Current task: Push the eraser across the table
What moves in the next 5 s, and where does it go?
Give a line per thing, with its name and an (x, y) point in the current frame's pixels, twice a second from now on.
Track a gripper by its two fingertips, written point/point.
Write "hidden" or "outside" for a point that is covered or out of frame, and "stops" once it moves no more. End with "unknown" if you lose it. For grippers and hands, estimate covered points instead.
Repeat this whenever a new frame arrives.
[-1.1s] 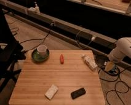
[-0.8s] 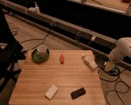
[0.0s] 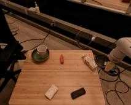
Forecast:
robot's right gripper: (107, 70)/(109, 57) (107, 70)/(109, 58) (107, 67)/(108, 61) (105, 66)/(105, 65) (100, 74)/(100, 73) (97, 78)/(97, 77) (97, 80)/(97, 79) (95, 85)/(94, 84) (92, 90)/(92, 89) (89, 92)/(89, 91) (85, 92)/(85, 91)

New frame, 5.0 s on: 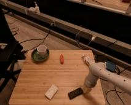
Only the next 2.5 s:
black eraser: (76, 94) (69, 95) (65, 95) (62, 96) (58, 97) (56, 98)
white rectangular block: (52, 92) (52, 92) (52, 92) (52, 92) (50, 92) (49, 92)
robot's right gripper: (85, 92)/(85, 91) (79, 93)/(78, 92) (75, 94)/(75, 94) (71, 95)/(71, 94) (68, 96)/(67, 95) (64, 98)/(63, 97)

